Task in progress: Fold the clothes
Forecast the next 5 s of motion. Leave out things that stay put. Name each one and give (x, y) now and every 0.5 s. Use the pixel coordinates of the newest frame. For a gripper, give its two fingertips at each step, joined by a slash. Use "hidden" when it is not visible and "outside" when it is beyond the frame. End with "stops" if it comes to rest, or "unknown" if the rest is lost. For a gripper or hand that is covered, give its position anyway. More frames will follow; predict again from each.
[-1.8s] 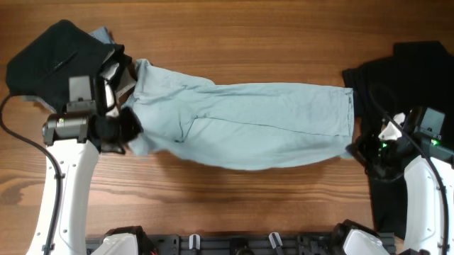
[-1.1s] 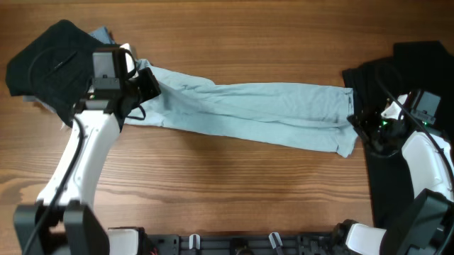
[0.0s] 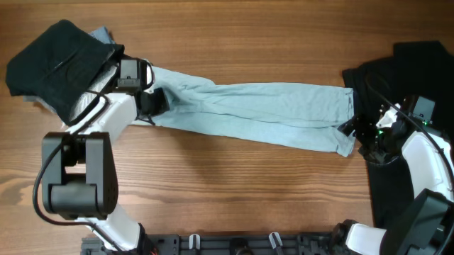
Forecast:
light blue T-shirt: (237, 111) (237, 111) (237, 111) (237, 111) (237, 111) (235, 108) (232, 109) (230, 109) (240, 110) (264, 113) (239, 110)
robot's left gripper: (158, 104)/(162, 103) (146, 75)/(154, 72) (154, 102)/(163, 100) (156, 108)/(163, 106) (152, 108)/(159, 106) (147, 108)/(153, 106) (142, 107)/(158, 101) (142, 111)/(159, 104) (125, 85)/(146, 79) stops
robot's right gripper: (340, 128)/(359, 148) (339, 129)/(360, 148) (345, 118)/(360, 129) (340, 127)/(346, 131) (349, 128)/(349, 128) (359, 106)/(361, 106) (346, 117)/(367, 129) (332, 109)/(345, 118) (348, 124)/(348, 124) (359, 100)/(360, 100) (274, 95)/(275, 96)

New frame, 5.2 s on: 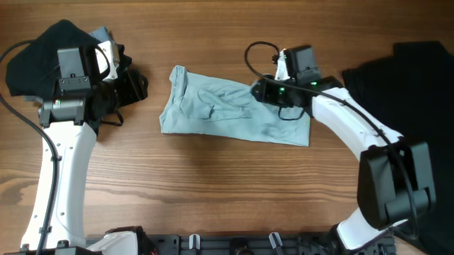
robot's left gripper: (125, 88)/(146, 82) (127, 95)/(148, 88) (135, 105)/(156, 97) (139, 110)/(163, 102) (159, 116)/(183, 111) (159, 117)/(183, 111) (158, 121)/(183, 115) (150, 121)/(175, 114) (149, 121)/(175, 114) (144, 121)/(170, 112) (150, 106)/(177, 99)
robot's right gripper: (252, 90)/(264, 93) (271, 107)/(274, 107) (242, 117)/(242, 117) (281, 97)/(283, 97) (271, 79)/(279, 81) (232, 115)/(251, 105) (239, 118)/(240, 118) (226, 127)/(243, 116) (237, 117)/(237, 117) (209, 134)/(224, 120) (256, 96)/(283, 89)

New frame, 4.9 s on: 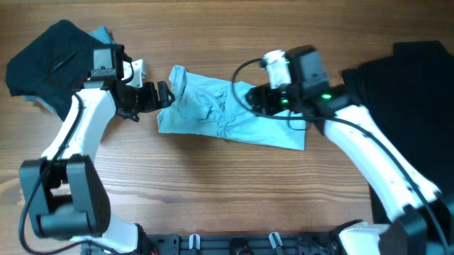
light blue T-shirt: (231, 111) (233, 112) (226, 109) (222, 108) (232, 113) stops
robot's left gripper: (146, 106)/(174, 99) (165, 101)/(190, 98) (172, 116)/(172, 116) (219, 90)/(220, 90) (210, 99)/(243, 111) (176, 77)/(188, 75) (163, 75)/(177, 73) (163, 78)/(177, 75) (162, 78)/(178, 75) (162, 81)/(177, 78) (161, 84)/(177, 81)
robot's right gripper: (247, 99)/(272, 89) (261, 97)/(288, 90) (262, 101)/(289, 94) (295, 93)/(324, 94) (296, 97)/(324, 98) (264, 91)/(285, 87) (226, 87)/(243, 88) (247, 82)/(247, 82) (253, 85)/(265, 86) (250, 94)/(253, 94) (267, 101)/(267, 101)

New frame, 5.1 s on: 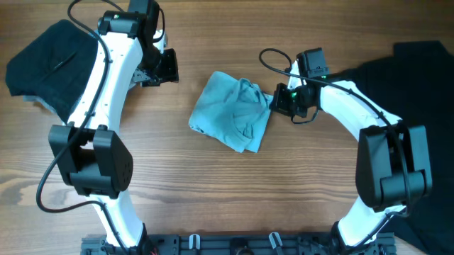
robot's left gripper: (161, 84)/(177, 81) (161, 83)/(177, 80) (160, 83)/(178, 80) (160, 83)/(178, 80) (159, 86)/(180, 83) (161, 87)/(183, 84) (155, 85)/(178, 81) (154, 84)/(179, 80) (170, 87)/(184, 85) (207, 129)/(207, 129) (168, 69)/(181, 64)
robot's right gripper: (272, 106)/(273, 106) (262, 86)/(266, 86) (260, 91)/(267, 90) (262, 90)/(262, 90) (281, 97)/(288, 98) (238, 132)/(250, 126) (244, 138)/(256, 132) (251, 141)/(251, 141) (272, 134)/(288, 132) (277, 113)/(297, 113) (260, 83)/(276, 84)

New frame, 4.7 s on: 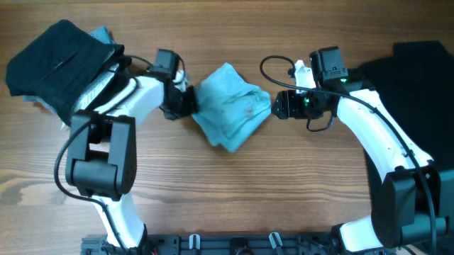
light blue T-shirt: (231, 107) (222, 105) (217, 104) (210, 100) (192, 89) (146, 76) (74, 62) (69, 65) (65, 67) stops
robot's left gripper: (195, 109)/(195, 109) (157, 87)/(186, 77) (177, 114)/(202, 100) (206, 115)/(222, 103) (212, 120)/(212, 120) (114, 24)/(115, 23) (69, 87)/(92, 66) (43, 70)/(83, 56) (50, 119)/(106, 118) stops
robot's right gripper: (271, 109)/(290, 109) (248, 83)/(264, 84) (233, 109)/(247, 115) (232, 109)/(247, 115) (247, 114)/(258, 120) (261, 92)/(275, 95) (262, 92)/(275, 95) (262, 93)/(283, 88) (306, 152)/(352, 119) (303, 171)/(343, 147) (290, 155)/(327, 133)

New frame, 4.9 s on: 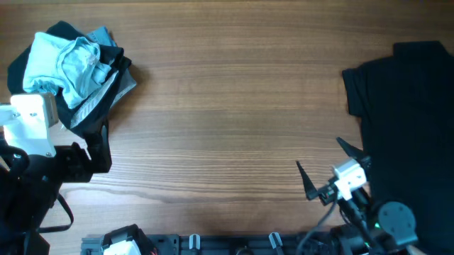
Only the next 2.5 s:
robot's left gripper: (49, 120)/(106, 119) (49, 120)/(106, 119) (49, 120)/(106, 119) (81, 104)/(133, 114) (113, 126)/(156, 136) (128, 132)/(165, 140)
robot's right gripper: (294, 163)/(332, 140) (282, 153)/(317, 131) stops

